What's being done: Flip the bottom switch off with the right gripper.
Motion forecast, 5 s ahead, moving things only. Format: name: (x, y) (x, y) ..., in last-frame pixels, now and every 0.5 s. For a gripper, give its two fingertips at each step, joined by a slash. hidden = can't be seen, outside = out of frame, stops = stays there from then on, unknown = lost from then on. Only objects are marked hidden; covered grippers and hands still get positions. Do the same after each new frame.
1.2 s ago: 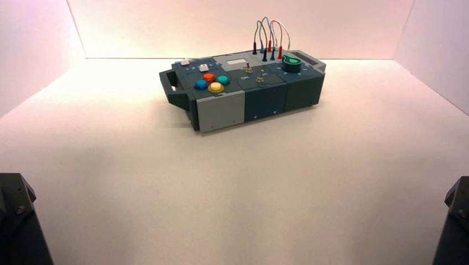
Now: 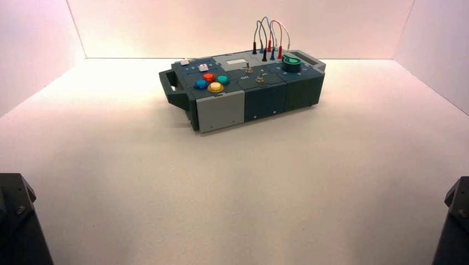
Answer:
control box with buttons and wires: (243, 86) (243, 86) (243, 86) (243, 86) (243, 86) (243, 86) (244, 88) (247, 92) (254, 101) (264, 114) (271, 125)
metal toggle switch: (260, 78) (260, 78) (260, 78) (260, 78) (260, 78) (260, 78) (261, 79) (264, 83) (270, 94) (277, 111) (282, 124)
robot's left gripper: outside (152, 16)/(152, 16) (163, 29)/(163, 29) (167, 38)/(167, 38) (172, 48)/(172, 48) (181, 50)/(181, 50) (187, 57)/(187, 57) (193, 61)/(193, 61) (195, 68)/(195, 68) (203, 78)/(203, 78) (202, 81)/(202, 81)
robot's right gripper: outside (270, 7)/(271, 7) (253, 7)/(253, 7) (254, 35)/(255, 35) (257, 44)/(257, 44) (259, 49)/(259, 49) (260, 49)/(260, 49) (262, 56)/(263, 56) (270, 63)/(270, 63) (284, 77)/(284, 77) (296, 80)/(296, 80)

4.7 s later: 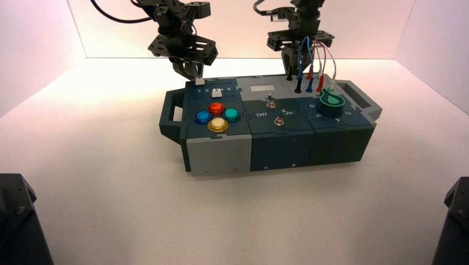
control box with buttons and wires: (268, 120) (272, 128) (274, 131) stops
metal toggle switch: (280, 119) (283, 128) (284, 132) stops
robot's left gripper: (200, 79)/(200, 79) (202, 83)/(202, 83) (210, 53)/(210, 53) (178, 45)/(178, 45) (166, 72)/(166, 72) (171, 111)/(171, 111) (181, 116)/(181, 116) stops
robot's right gripper: (290, 78)/(290, 78) (298, 82)/(298, 82) (294, 34)/(295, 34) (318, 9)/(318, 9) (304, 46)/(304, 46) (310, 63)/(311, 63) (310, 77)/(310, 77) (313, 114)/(314, 114) (296, 138)/(296, 138) (287, 131)/(288, 131) (264, 131)/(264, 131)

